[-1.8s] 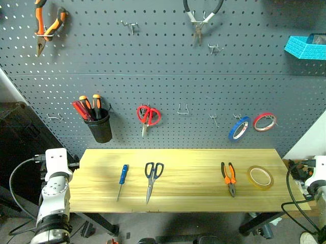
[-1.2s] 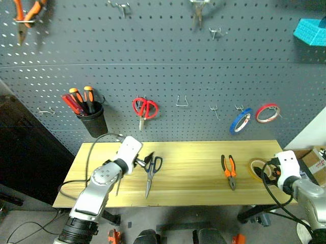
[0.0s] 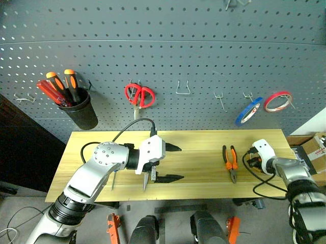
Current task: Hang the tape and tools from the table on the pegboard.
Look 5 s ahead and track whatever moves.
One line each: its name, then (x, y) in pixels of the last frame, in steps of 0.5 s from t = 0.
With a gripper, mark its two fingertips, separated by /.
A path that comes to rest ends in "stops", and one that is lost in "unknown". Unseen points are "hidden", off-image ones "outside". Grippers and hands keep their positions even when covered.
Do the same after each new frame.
yellow tape roll: (259, 160) (248, 139) (231, 113) (224, 105) (220, 105) (218, 105) (215, 105) stops
orange and black pliers: (231, 163) (232, 163) (231, 163) (231, 162) (231, 162) (227, 159) (212, 150) (194, 108) (181, 56) (182, 66) (187, 75)
left gripper: (182, 150)/(184, 177) (177, 134)/(183, 160) (172, 119)/(181, 143) (164, 120)/(174, 143) (159, 129)/(167, 152) (158, 132)/(165, 154) (142, 128)/(155, 146) (130, 123)/(147, 138) (129, 120)/(147, 134) (134, 121)/(151, 135) (134, 135)/(152, 146)
right gripper: (249, 163)/(254, 160) (236, 146)/(241, 143) (216, 124)/(222, 120) (214, 138)/(234, 134) (221, 161)/(247, 159) (222, 160)/(233, 158) (208, 150)/(219, 148) (188, 111)/(202, 107) (170, 60)/(191, 54) (171, 71)/(192, 63) (171, 101)/(191, 91)

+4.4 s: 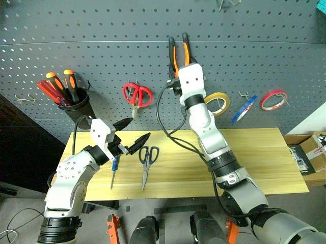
orange and black pliers: (181, 64) (186, 73) (192, 83) (194, 86) (194, 87) (195, 87) (199, 87) stops
blue-handled scissors: (148, 165) (148, 165) (148, 165) (148, 165) (148, 164) (148, 158) (142, 132) (141, 122) (141, 112) (141, 109) (143, 103)
left gripper: (133, 118)/(151, 133) (134, 132)/(152, 144) (134, 146)/(153, 155) (136, 165)/(155, 170) (139, 171)/(153, 175) (142, 166)/(146, 167) (134, 141)/(138, 143) (134, 131)/(138, 134) (133, 122)/(138, 125) (121, 136)/(134, 141) (107, 160)/(125, 163)
right gripper: (171, 65)/(193, 58) (171, 95)/(191, 85) (171, 125)/(190, 113) (169, 152)/(185, 137) (170, 160)/(185, 144) (173, 157)/(189, 141) (175, 154)/(190, 135) (170, 145)/(185, 124) (165, 137)/(180, 114) (162, 144)/(178, 124) (162, 158)/(178, 144)

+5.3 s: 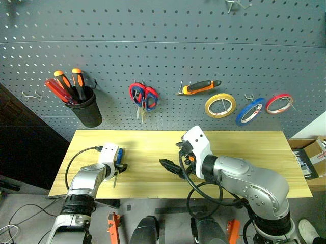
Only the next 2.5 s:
orange and black pliers: (200, 87) (201, 88) (203, 88) (205, 88) (203, 89) (203, 94)
blue-handled scissors: (144, 103) (144, 102) (146, 102) (147, 102) (147, 103) (150, 106)
blue screwdriver: (118, 166) (109, 129) (97, 82) (77, 62) (73, 72) hidden
left gripper: (109, 164)/(126, 165) (102, 126)/(115, 127) (94, 80)/(102, 81) (75, 59)/(82, 60) (72, 69)/(78, 69) (73, 76)/(94, 74)
right gripper: (159, 160)/(176, 144) (158, 155)/(173, 135) (160, 146)/(173, 123) (162, 135)/(176, 110) (163, 135)/(176, 110) (169, 136)/(183, 113)

